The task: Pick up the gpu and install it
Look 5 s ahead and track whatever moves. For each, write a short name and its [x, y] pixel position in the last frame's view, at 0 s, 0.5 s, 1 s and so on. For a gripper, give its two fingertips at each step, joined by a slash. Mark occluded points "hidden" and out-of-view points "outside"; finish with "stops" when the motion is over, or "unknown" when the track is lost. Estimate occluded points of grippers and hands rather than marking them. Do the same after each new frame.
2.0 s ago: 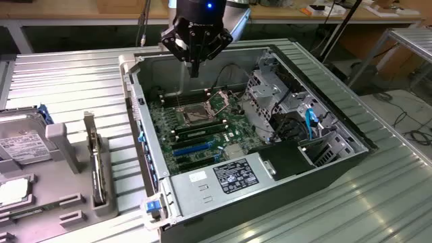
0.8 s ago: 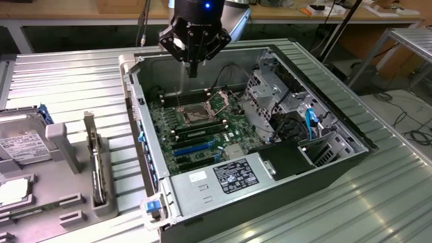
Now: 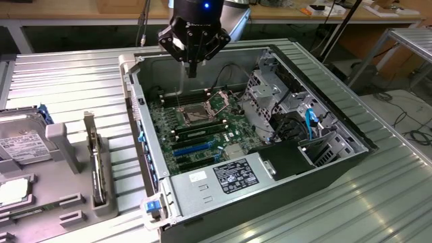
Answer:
gripper: [191, 74]/[190, 74] [189, 74]/[189, 74] [188, 74]/[188, 74] [187, 75]/[187, 75] [186, 75]/[185, 75] [184, 75]/[184, 75] [183, 75]/[183, 75] [182, 75]/[182, 75] [180, 75]/[180, 75] [178, 76]/[178, 76] [175, 76]/[175, 76]

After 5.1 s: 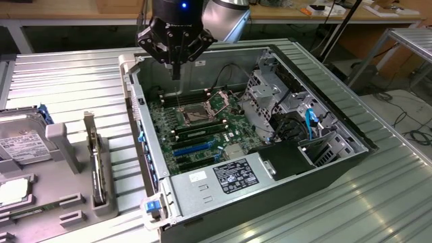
gripper: [175, 76]/[175, 76] [172, 76]/[172, 76] [170, 77]/[169, 77] [167, 77]/[166, 77] [164, 77]/[163, 77] [161, 78]/[161, 78] [158, 78]/[158, 78] [156, 78]/[155, 78] [153, 79]/[153, 79] [151, 79]/[151, 79] [149, 79]/[149, 79]

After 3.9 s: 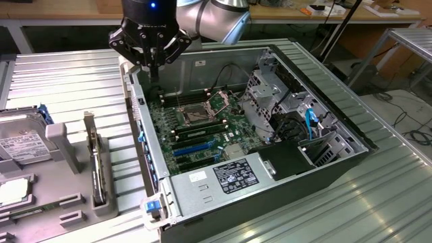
gripper: [154, 79]/[154, 79] [152, 79]/[151, 79] [150, 79]/[149, 79] [148, 79]/[147, 79] [145, 80]/[144, 80] [142, 80]/[142, 80] [138, 80]/[138, 80] [135, 81]/[135, 81] [131, 81]/[130, 81] [127, 82]/[127, 82] [124, 82]/[124, 82]

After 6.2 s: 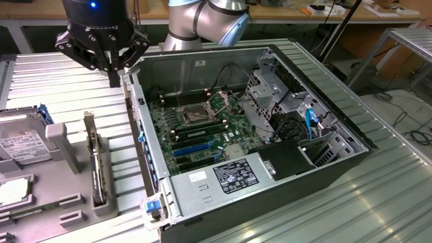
gripper: [115, 83]/[114, 83] [111, 84]/[111, 84] [107, 85]/[107, 85] [103, 86]/[103, 86] [99, 87]/[98, 87] [94, 90]/[94, 90] [90, 92]/[89, 92] [85, 97]/[84, 97] [80, 101]/[80, 101] [75, 105]/[74, 105] [75, 105]/[74, 105]

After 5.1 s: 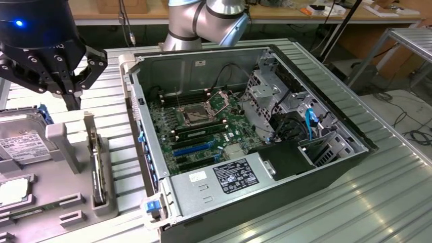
gripper: [75, 105]/[74, 105] [75, 105]/[74, 105] [77, 105]/[72, 106] [86, 104]/[63, 106] [88, 103]/[60, 106] [88, 103]/[60, 106] [89, 104]/[61, 107] [89, 106]/[61, 109] stops

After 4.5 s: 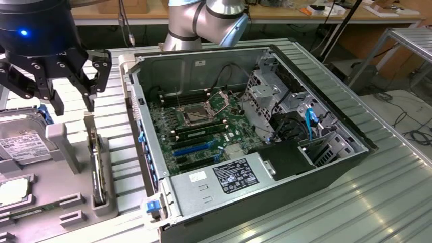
gripper: [90, 108]/[62, 111] [90, 108]/[63, 112] [90, 109]/[63, 113] [91, 110]/[63, 113] [91, 111]/[64, 114] [91, 113]/[65, 116] [92, 114]/[65, 117] [92, 115]/[66, 118] stops

